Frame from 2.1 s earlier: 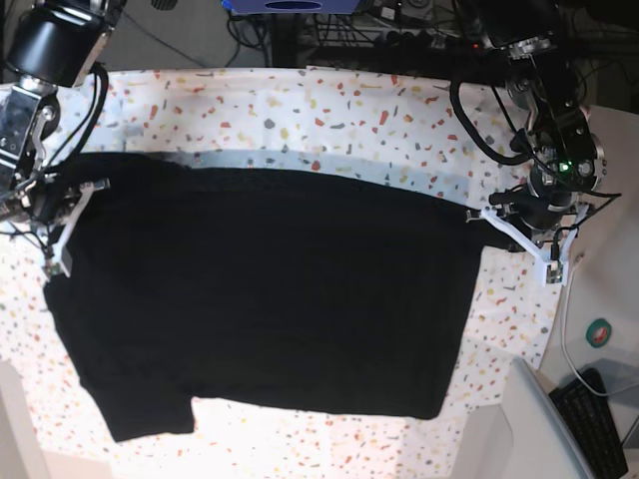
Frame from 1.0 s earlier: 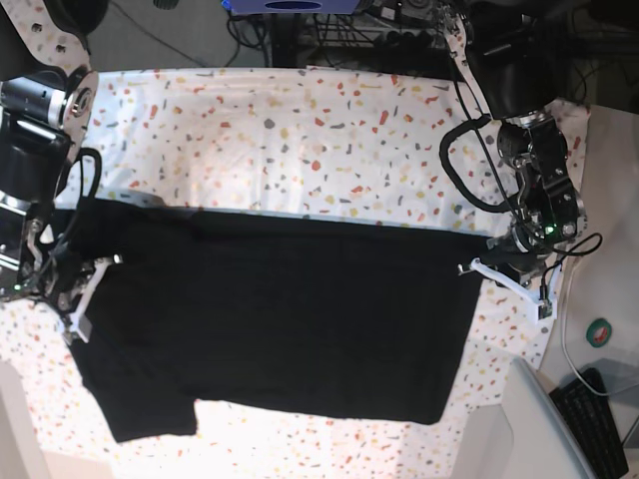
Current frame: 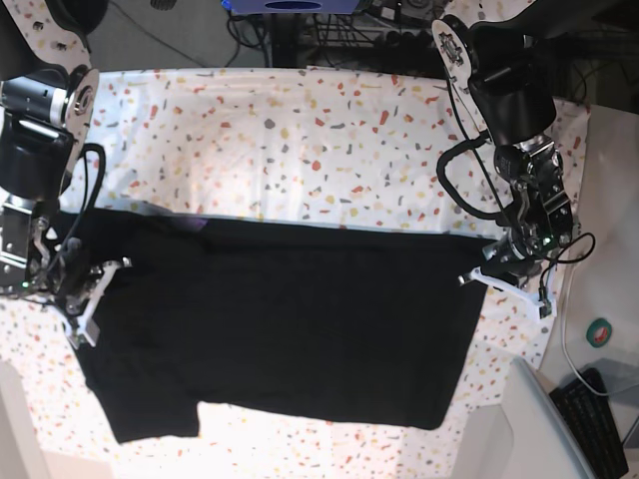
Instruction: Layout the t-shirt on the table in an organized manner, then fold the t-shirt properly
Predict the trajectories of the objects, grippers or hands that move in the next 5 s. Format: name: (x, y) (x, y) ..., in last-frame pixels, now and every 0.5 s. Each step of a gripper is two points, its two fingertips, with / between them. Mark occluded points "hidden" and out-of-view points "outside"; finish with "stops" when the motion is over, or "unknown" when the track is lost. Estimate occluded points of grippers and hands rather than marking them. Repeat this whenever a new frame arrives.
robot's left gripper: (500, 284)/(500, 284) (509, 282)/(493, 289) (565, 223)/(543, 241) (552, 175)/(551, 175) (551, 174)/(551, 174) (551, 174)/(551, 174) (551, 174)/(551, 174) (550, 178)/(550, 178) (529, 220)/(511, 234) (492, 249)/(477, 267) (481, 252)/(480, 253)
robot's right gripper: (111, 289)/(110, 289) (117, 289)/(100, 291) (102, 252)/(73, 248) (105, 246)/(81, 235) (97, 235)/(73, 222) (100, 227)/(86, 220) (97, 277)/(96, 277) (115, 348)/(111, 346) (107, 282)/(64, 275) (95, 204)/(64, 189) (86, 232)/(69, 205)

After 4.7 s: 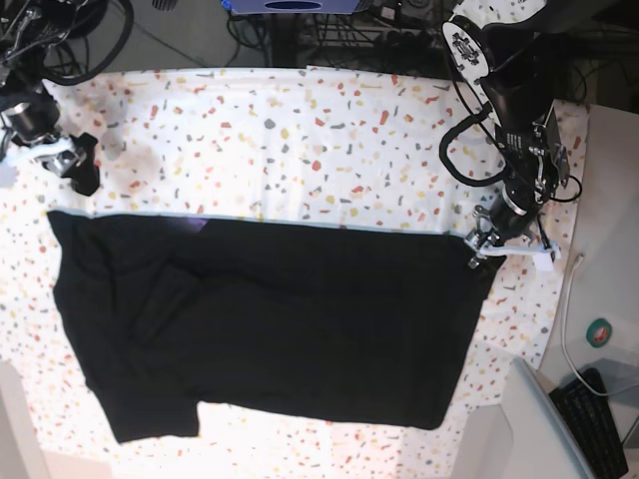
black t-shirt: (264, 321) (268, 319) (280, 315) (276, 312) (276, 312) (276, 312) (270, 286) (258, 338) (208, 457) (153, 406) (242, 251)
robot's left gripper: (487, 254)/(473, 272) (487, 250)/(486, 251) (501, 241)/(500, 242) (489, 243)/(488, 244) (492, 238)/(491, 239) (492, 238)/(491, 239) (501, 214)/(500, 215) (516, 341)/(515, 342) outside (477, 413)/(475, 414) (491, 189)/(489, 190)
robot's right gripper: (79, 197)/(56, 174) (87, 242)/(71, 215) (72, 230)/(71, 228) (51, 230)/(45, 212) (80, 216)/(76, 202) (78, 238)/(75, 222) (59, 217)/(59, 215) (6, 338)/(5, 336) outside outside (13, 154)/(13, 152)

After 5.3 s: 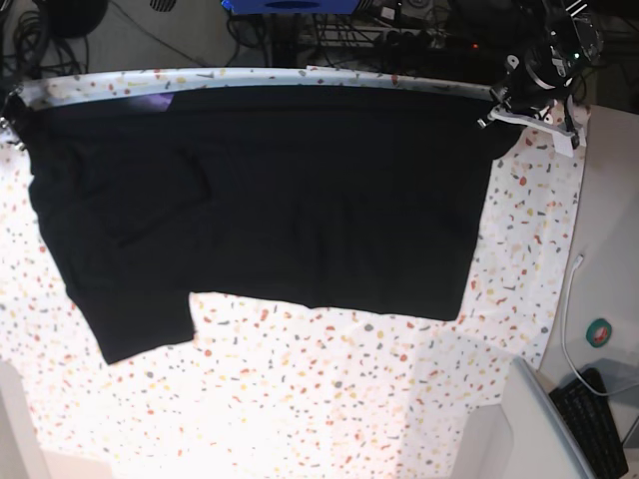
robot's left gripper: (510, 126)/(508, 128) (519, 121)/(511, 127) (575, 100)/(550, 130) (567, 134)/(567, 134) (564, 132)/(564, 132) (567, 131)/(567, 132) (565, 131)/(565, 131) (565, 132)/(565, 132) (567, 132)/(567, 132) stops
robot's right gripper: (25, 133)/(25, 132) (22, 127)/(16, 112) (6, 141)/outside (29, 260)/(3, 248) (54, 259)/(26, 251) (49, 246)/(48, 246) (45, 233)/(44, 233) (77, 214)/(54, 205) (75, 304)/(51, 290) (79, 292)/(54, 280) (70, 287)/(69, 287)

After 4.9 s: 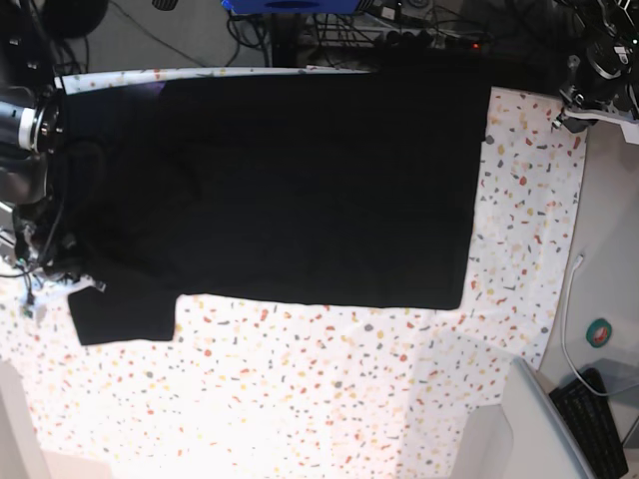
black t-shirt: (252, 191) (252, 191) (252, 191) (252, 191) (252, 191) (252, 191) (252, 190) (252, 182) (254, 170) stops
robot's left gripper: (573, 129)/(573, 129) (547, 211)/(531, 219) (484, 260)/(457, 270) (473, 254)/(473, 254) (473, 234)/(473, 234) (507, 237)/(482, 251) (462, 255)/(439, 266) (453, 242)/(452, 242) (468, 199)/(467, 199) (498, 211)/(477, 221) (506, 256)/(485, 268)
robot's right gripper: (73, 285)/(72, 284) (68, 300)/(67, 299) (65, 295)/(64, 294) (65, 295)/(64, 295) (65, 295)/(64, 295) (67, 288)/(66, 287) stops

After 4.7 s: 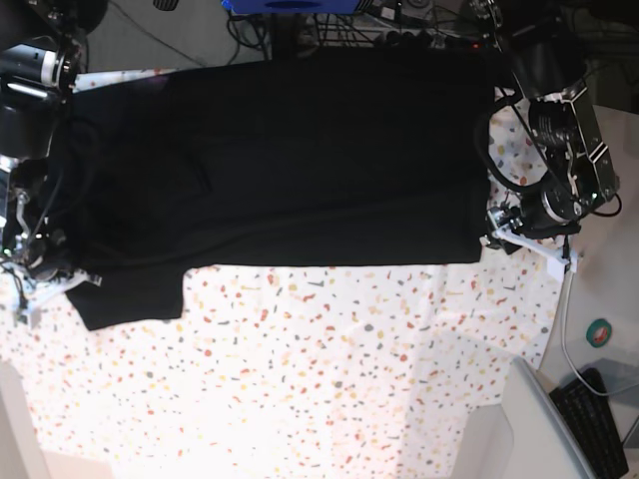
black t-shirt: (255, 171) (256, 172) (256, 172) (256, 172) (256, 172) (256, 172) (254, 173) (257, 190) (260, 209) (260, 220) (261, 218)
robot's left gripper: (509, 231)/(488, 243) (491, 258)/(471, 271) (477, 271)/(456, 282) (491, 254)/(470, 263) (488, 252)/(467, 261) (479, 259)/(461, 267) (462, 270)/(460, 271) (465, 316)/(464, 316) (469, 342)/(468, 343) (474, 340)/(473, 340) (478, 284)/(477, 284)
robot's right gripper: (66, 290)/(65, 289) (67, 290)/(66, 289) (67, 289)/(66, 289) (67, 290)/(66, 289) (67, 290)/(66, 289) (67, 289)/(66, 289) (67, 290)/(66, 289) (61, 311)/(60, 311) (56, 329)/(55, 329) (72, 325)/(70, 325) (74, 326)/(73, 325)

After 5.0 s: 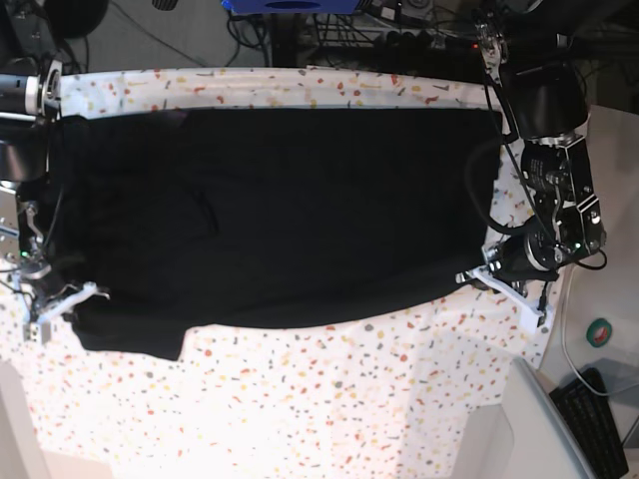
black t-shirt: (261, 218) (255, 201) (260, 186) (261, 176) (264, 172) (264, 170) (266, 168) (268, 166) stops
robot's left gripper: (478, 284)/(477, 284) (490, 255)/(489, 255) (509, 219)/(508, 220) (509, 208)/(508, 208) (506, 196)/(505, 196) (504, 194)/(503, 195) (508, 198)/(506, 198) (508, 200)/(507, 201) (537, 197)/(521, 203) (603, 141)/(603, 141) (606, 130)/(606, 130)
robot's right gripper: (74, 326)/(73, 325) (67, 314)/(66, 314) (74, 285)/(73, 285) (70, 249)/(69, 249) (65, 228)/(64, 228) (67, 219)/(65, 219) (60, 224)/(59, 224) (60, 205)/(59, 205) (64, 219)/(34, 214) (86, 261)/(58, 255) (74, 261)/(71, 261)

